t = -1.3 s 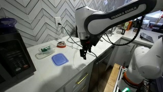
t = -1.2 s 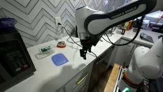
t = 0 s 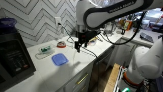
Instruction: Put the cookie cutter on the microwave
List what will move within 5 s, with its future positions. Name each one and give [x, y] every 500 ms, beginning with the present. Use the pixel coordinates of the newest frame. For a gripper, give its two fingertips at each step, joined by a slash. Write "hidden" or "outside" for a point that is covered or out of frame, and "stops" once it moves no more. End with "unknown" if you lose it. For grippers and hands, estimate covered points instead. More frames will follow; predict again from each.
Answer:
red and silver cookie cutter: [61, 45] [61, 45] [61, 45] [61, 45] [61, 45] [61, 45] [61, 45] [61, 44] [60, 44] [57, 35] [53, 24]
gripper: [85, 47]/[79, 52] [78, 37]/[70, 38] [70, 39]/[61, 41] [70, 37]/[61, 37] [71, 38]/[64, 37] [69, 42]/[62, 41] [68, 45]/[61, 43] [68, 46]/[63, 45] [65, 46]/[65, 46] [63, 40]/[62, 40] [59, 26]/[58, 25]

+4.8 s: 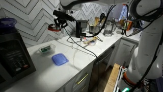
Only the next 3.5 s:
red and silver cookie cutter: [54, 28] [47, 17] [25, 0] hidden hidden hidden hidden hidden
gripper: [60, 31]/[59, 31] [57, 23]/[55, 23] [34, 5]/[32, 4] [27, 2]/[24, 0] [13, 10]/[11, 9] outside outside [5, 15]/outside

